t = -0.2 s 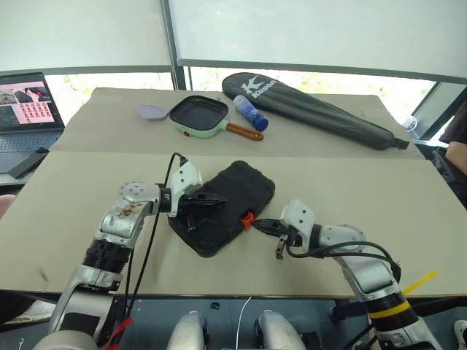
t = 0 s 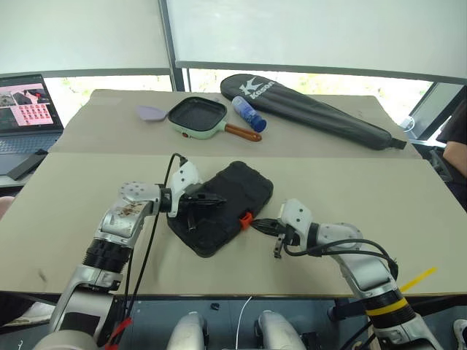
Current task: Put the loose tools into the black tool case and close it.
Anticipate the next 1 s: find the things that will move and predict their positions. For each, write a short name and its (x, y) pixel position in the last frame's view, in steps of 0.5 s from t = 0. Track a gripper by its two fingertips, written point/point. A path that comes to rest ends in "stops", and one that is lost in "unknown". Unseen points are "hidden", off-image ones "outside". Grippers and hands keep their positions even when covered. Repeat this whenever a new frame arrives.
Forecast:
right gripper: (250, 224)/(250, 222) (242, 231)/(243, 229) (242, 224)/(242, 222)

